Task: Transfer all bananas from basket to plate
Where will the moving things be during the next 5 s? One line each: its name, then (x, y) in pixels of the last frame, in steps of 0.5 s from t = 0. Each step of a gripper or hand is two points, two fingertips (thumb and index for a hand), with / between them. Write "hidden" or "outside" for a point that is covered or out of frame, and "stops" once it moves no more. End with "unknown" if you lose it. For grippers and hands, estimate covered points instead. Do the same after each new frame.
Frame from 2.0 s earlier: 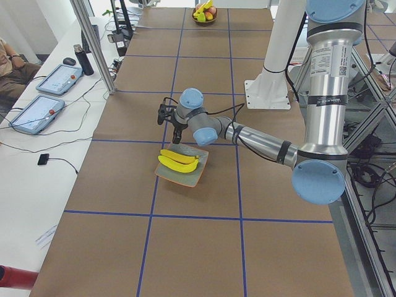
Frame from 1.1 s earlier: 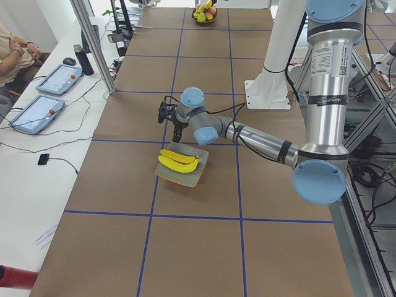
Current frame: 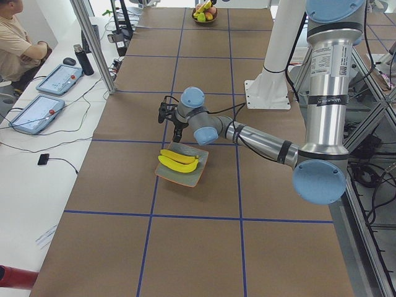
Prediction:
curved yellow banana: (206, 6) (206, 6) (205, 6) (205, 6) (205, 4) (205, 2) hidden hidden (182, 4) (180, 9) (182, 23)
robot's left gripper: (174, 139)/(177, 123) (174, 139)/(177, 123) (174, 140)/(177, 123) (174, 140)/(177, 123) (174, 140)/(177, 123) (174, 139)/(177, 123) (174, 139)/(177, 123) (175, 139)/(177, 122) (174, 134)/(177, 118) (173, 130)/(176, 114) (167, 103)/(171, 86)
robot's right gripper: (212, 8)/(206, 3) (211, 9)/(205, 4) (210, 10)/(205, 5) (208, 9)/(205, 6) (206, 8)/(203, 5) (206, 5)/(202, 2) outside outside (179, 3)/(177, 1) (170, 15)/(170, 13) (171, 24)/(172, 24)

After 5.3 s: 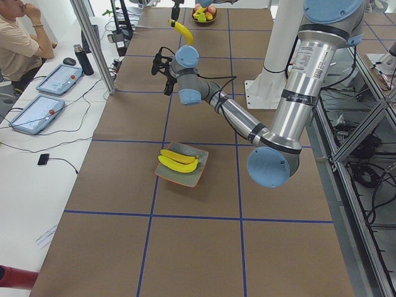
curved yellow banana: (183, 31) (186, 38) (189, 43) (192, 45) (194, 45) (195, 45) (196, 45) (196, 46) (195, 59) (194, 74) (191, 95)
robot's left gripper: (167, 86)/(172, 69) (178, 69)/(183, 52) (188, 64)/(193, 48) (193, 61)/(199, 45) (196, 59)/(202, 44) (197, 56)/(203, 41) (199, 53)/(203, 43) (199, 53)/(202, 45) (199, 58)/(202, 50) (200, 79)/(202, 72) (193, 102)/(194, 94)
robot's right gripper: (174, 30)/(175, 30) (176, 39)/(179, 39) (179, 42)/(182, 42) (183, 45)/(186, 44) (184, 44)/(187, 43) (185, 45)/(188, 44) (186, 45)/(189, 44) (185, 42)/(188, 41) (182, 35)/(187, 34) (177, 34)/(180, 30) (177, 25)/(178, 20)

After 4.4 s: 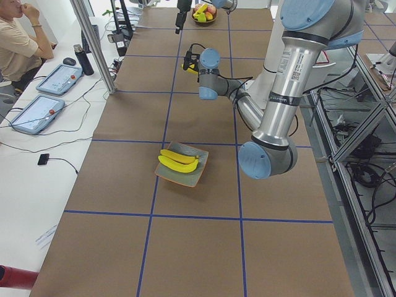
curved yellow banana: (194, 71) (191, 91) (188, 111) (185, 132) (184, 142) (183, 147) (180, 148) stops
hand on the right: (22, 11)/(20, 6) (20, 12)/(18, 8) (18, 14)/(16, 10) (16, 16)/(14, 12) stops
robot's left gripper: (200, 75)/(202, 67) (195, 98)/(196, 90) (188, 120)/(188, 112) (186, 140)/(187, 133) (185, 150)/(186, 143) (185, 152)/(185, 145) (182, 153)/(182, 147) (180, 154)/(181, 142) (179, 149)/(182, 135) (183, 133)/(187, 120) (183, 130)/(187, 115)
robot's right gripper: (178, 35)/(181, 31) (176, 27)/(178, 22) (182, 17)/(181, 11) (186, 9)/(183, 4) (186, 9)/(184, 3) (185, 9)/(183, 3) (185, 9)/(183, 3) (185, 9)/(183, 4) (185, 9)/(183, 3) (188, 3)/outside outside

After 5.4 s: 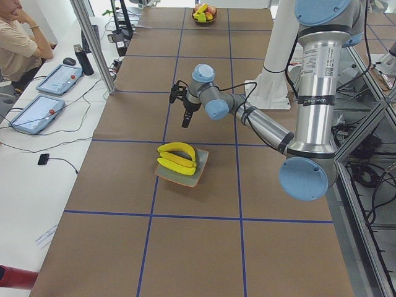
hand on the left: outside outside outside outside outside (43, 27)/(48, 28) (45, 27)/(50, 28) (45, 28)/(50, 29) (44, 31)/(49, 31) (46, 32)/(51, 32) (51, 31)/(57, 32)
hand on the right: (14, 17)/(12, 12) (14, 17)/(12, 12) (14, 17)/(12, 12) (14, 17)/(12, 12) (23, 21)/(23, 19) (39, 27)/(43, 30) (42, 28)/(47, 31) (43, 28)/(48, 32) (44, 27)/(49, 32) (45, 27)/(50, 32) outside
robot's left gripper: (184, 127)/(188, 113) (184, 125)/(188, 111) (184, 124)/(189, 109) (184, 124)/(189, 110) (184, 124)/(188, 110) (184, 124)/(188, 110) (184, 124)/(188, 110) (184, 125)/(188, 111) (184, 124)/(189, 110) (184, 122)/(189, 108) (183, 116)/(188, 102)
robot's right gripper: (199, 1)/outside (204, 7)/(197, 1) (207, 10)/(200, 5) (207, 12)/(200, 7) (206, 13)/(200, 8) (204, 14)/(200, 11) (201, 13)/(198, 10) (200, 8)/(197, 5) outside outside outside

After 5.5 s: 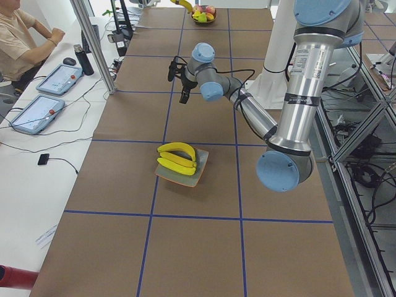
long yellow banana: (183, 4) (182, 19) (182, 29) (182, 35) (182, 40) (183, 43) (184, 44) (185, 45) (185, 47) (185, 49) (183, 59)
hand on the left: (57, 30)/(63, 32) (63, 39)/(70, 43) stops
robot's left gripper: (180, 98)/(183, 83) (179, 81)/(182, 65) (184, 70)/(187, 53) (192, 60)/(196, 43) (193, 59)/(198, 42) (193, 58)/(198, 41) (191, 58)/(196, 41) (192, 54)/(194, 45) (192, 52)/(194, 44) (192, 53)/(194, 45) (192, 56)/(194, 48)
robot's right gripper: (176, 8)/(177, 6) (173, 20)/(176, 19) (173, 30)/(177, 30) (172, 37)/(176, 37) (172, 42)/(177, 41) (176, 44)/(181, 44) (177, 44)/(182, 43) (177, 44)/(182, 43) (178, 44)/(182, 43) (177, 41)/(184, 40) (176, 37)/(183, 35)

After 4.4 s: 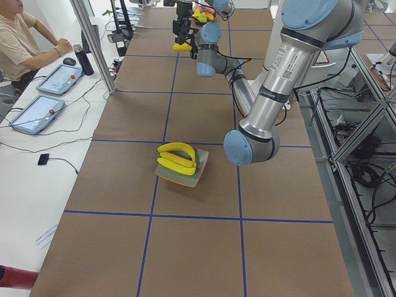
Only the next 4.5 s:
curved yellow banana: (178, 148) (178, 148) (178, 148) (178, 148) (178, 148) (178, 148) (178, 148) (178, 151) (179, 154) (179, 157)
long yellow banana: (185, 48) (183, 57) (182, 67) (180, 76) (181, 99) (182, 123) (183, 148) (182, 158) (180, 162) (179, 167)
hand on the left: (64, 41)/(71, 45) (64, 41)/(71, 45) (64, 41)/(71, 45) (64, 41)/(71, 45) (54, 34)/(60, 36) (43, 26)/(48, 26) (31, 17)/(35, 16) (37, 20)/(42, 19) (49, 28)/(55, 28) (61, 35)/(67, 37)
robot's left gripper: (192, 53)/(194, 45) (192, 55)/(194, 47) (192, 66)/(194, 59) (187, 84)/(188, 76) (185, 110)/(188, 103) (184, 127)/(190, 122) (179, 143)/(188, 141) (176, 156)/(185, 154) (176, 159)/(185, 157) (173, 159)/(188, 156)
robot's right gripper: (177, 42)/(183, 41) (177, 37)/(183, 36) (173, 33)/(177, 29) (173, 21)/(174, 16) (180, 8)/(178, 3) (185, 3)/outside (187, 1)/outside stops

